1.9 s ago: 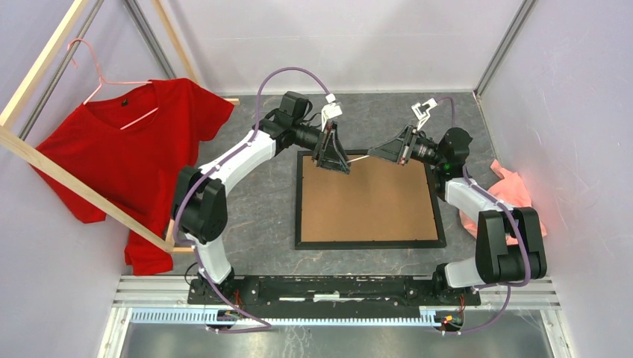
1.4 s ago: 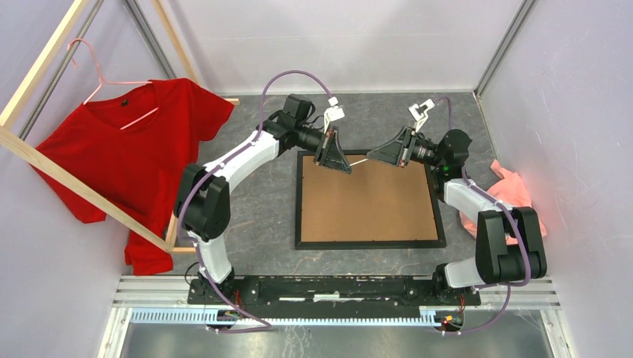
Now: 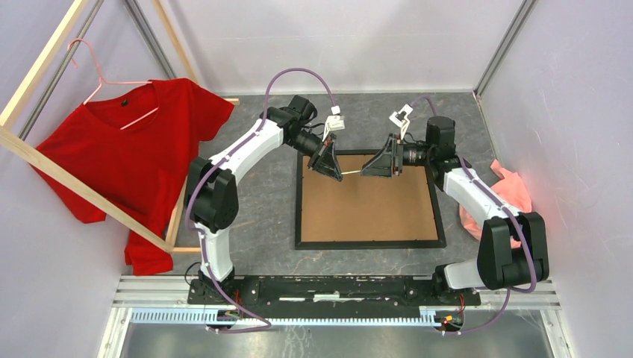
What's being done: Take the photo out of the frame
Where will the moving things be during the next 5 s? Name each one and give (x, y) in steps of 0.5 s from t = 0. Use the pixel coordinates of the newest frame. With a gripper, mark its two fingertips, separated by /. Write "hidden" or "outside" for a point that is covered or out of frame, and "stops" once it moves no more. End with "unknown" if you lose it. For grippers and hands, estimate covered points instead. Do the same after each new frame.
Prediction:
thin screwdriver: (362, 171) (361, 171) (360, 172) (355, 175) (347, 178) (329, 169) stops
robot's left gripper: (342, 179)/(342, 179) (342, 179)/(342, 179) (340, 175)/(340, 178) (301, 144)/(312, 152) (293, 140)/(307, 146) (290, 148)/(305, 152) (292, 157)/(306, 160) (297, 163)/(306, 165) stops
robot's right gripper: (361, 172)/(362, 168) (360, 173)/(360, 170) (359, 173)/(359, 171) (358, 175)/(359, 175) (349, 178)/(350, 177) (331, 167)/(332, 167) (326, 169)/(328, 170) (324, 169)/(326, 170) (329, 165)/(331, 166) (328, 166)/(330, 167) (328, 170)/(330, 171)

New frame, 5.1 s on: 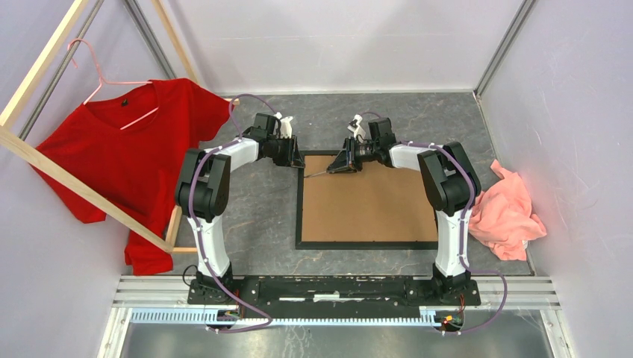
thin screwdriver: (326, 172) (326, 172) (326, 172) (326, 172) (323, 172) (316, 170) (308, 167) (319, 163) (331, 158) (342, 154) (391, 144)
robot's left gripper: (300, 166)/(305, 166) (301, 166)/(305, 166) (301, 166)/(304, 166) (301, 166)/(304, 166) (297, 166)/(301, 166) (296, 166)/(300, 166) (295, 165)/(299, 164) (294, 164)/(298, 163) (294, 163)/(298, 163) (295, 164)/(298, 163) (290, 138)/(304, 139)
robot's right gripper: (329, 170)/(330, 171) (329, 170)/(330, 171) (328, 170)/(330, 172) (327, 171)/(329, 172) (323, 171)/(325, 173) (316, 169)/(318, 170) (305, 168)/(308, 168) (299, 168)/(303, 168) (305, 167)/(308, 167) (330, 150)/(332, 149) (393, 142)/(396, 141)

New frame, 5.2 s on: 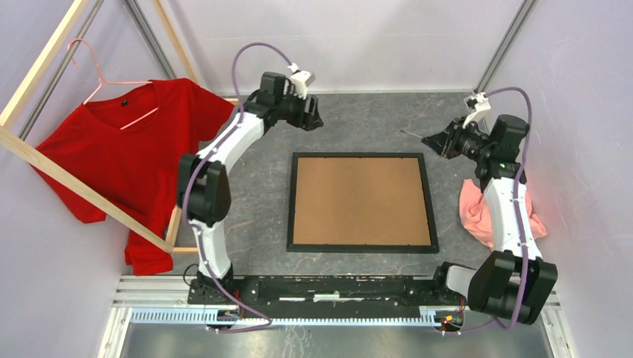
thin screwdriver: (422, 138) (433, 140) (434, 140) (434, 140) (433, 140) (433, 140) (436, 142) (464, 145) (476, 147) (483, 148) (484, 147)
robot's left gripper: (309, 118)/(323, 125) (345, 143)/(350, 157) (343, 151)/(347, 162) (345, 152)/(347, 157) (336, 144)/(337, 146) (296, 149)/(299, 149) (301, 160)/(307, 162) (363, 170)/(372, 194) (385, 213)/(389, 242) (385, 229)/(390, 256) (395, 210)/(407, 234)
robot's right gripper: (423, 139)/(425, 138) (437, 140)/(439, 139) (436, 141)/(439, 140) (436, 140)/(439, 139) (436, 140)/(438, 139) (435, 141)/(438, 140) (437, 142)/(440, 141) (464, 143)/(468, 143) (478, 147)/(482, 148) (485, 147)/(489, 148) (485, 147)/(489, 147)

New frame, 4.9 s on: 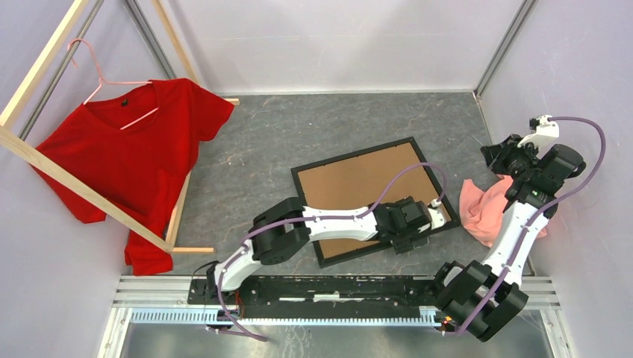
black picture frame with brown backing: (371, 199) (350, 155) (346, 149) (344, 147) (344, 148) (356, 167) (368, 180) (369, 181) (369, 181) (369, 181) (355, 175)
thin screwdriver: (484, 147) (483, 146) (480, 145) (477, 144) (476, 144) (475, 144) (463, 146) stops
robot's left gripper: (393, 215)/(403, 240) (377, 160)/(399, 173) (354, 117)/(377, 127) (273, 107)/(294, 107) (290, 133)/(308, 134) (296, 167)/(312, 169) (300, 183)/(318, 190) (320, 108)/(341, 117) (326, 124)/(343, 132) (330, 129)/(341, 134) (331, 131)/(335, 132)
robot's right gripper: (485, 147)/(489, 148) (484, 146)/(488, 146) (481, 145)/(485, 145) (479, 145)/(482, 145) (478, 145)/(481, 145) (477, 145)/(480, 146) (464, 146)/(467, 146) stops

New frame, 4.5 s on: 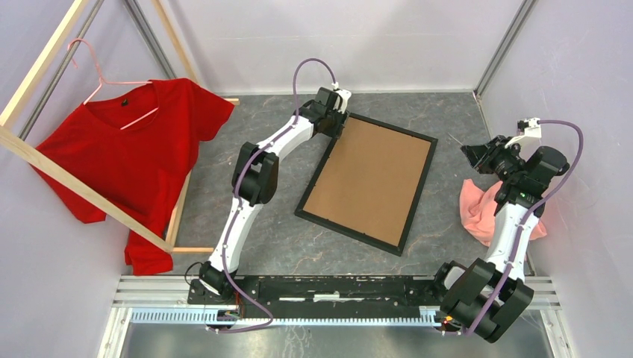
black picture frame with brown backing: (369, 181) (354, 174) (341, 169) (339, 171) (341, 171) (348, 169) (353, 168) stops
thin screwdriver: (463, 146) (460, 145) (446, 144) (389, 144) (357, 151) (345, 164) (335, 174) (333, 183) stops
robot's left gripper: (330, 129)/(340, 134) (329, 131)/(333, 132) (298, 131)/(302, 130) (286, 141)/(303, 137) (276, 188)/(290, 188) (293, 198)/(306, 201) (294, 189)/(308, 191) (290, 166)/(305, 167) (296, 166)/(308, 167) (301, 168)/(307, 169) (302, 168)/(307, 169)
robot's right gripper: (464, 146)/(467, 146) (465, 146)/(468, 146) (452, 144)/(454, 144) (382, 143)/(384, 143) (358, 149)/(360, 149) (347, 159)/(348, 159) (336, 172)/(337, 172) (334, 181)/(336, 181) stops

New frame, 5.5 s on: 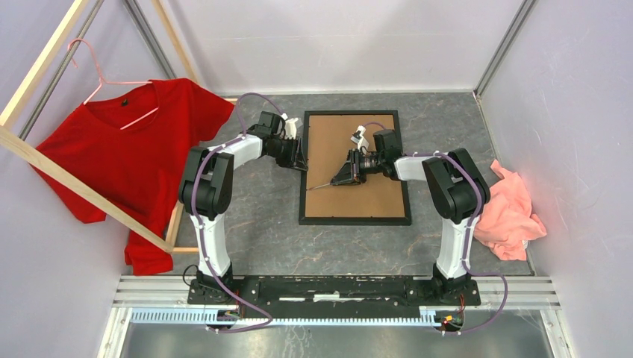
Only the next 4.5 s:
thin screwdriver: (329, 184) (329, 184) (327, 184) (325, 184) (321, 184) (312, 179) (304, 174) (305, 173) (317, 173) (338, 163)
robot's left gripper: (303, 169)/(307, 169) (303, 169)/(307, 169) (302, 169)/(306, 169) (300, 169)/(304, 168) (298, 169)/(302, 168) (296, 168)/(300, 167) (294, 166)/(299, 165) (292, 163)/(296, 163) (295, 167)/(304, 166) (274, 165)/(282, 174)
robot's right gripper: (332, 182)/(333, 183) (331, 182)/(332, 183) (329, 183)/(330, 184) (327, 184)/(328, 185) (322, 183)/(323, 185) (312, 175)/(315, 176) (303, 171)/(306, 172) (302, 170)/(305, 171) (316, 169)/(318, 170) (338, 162)/(340, 162)

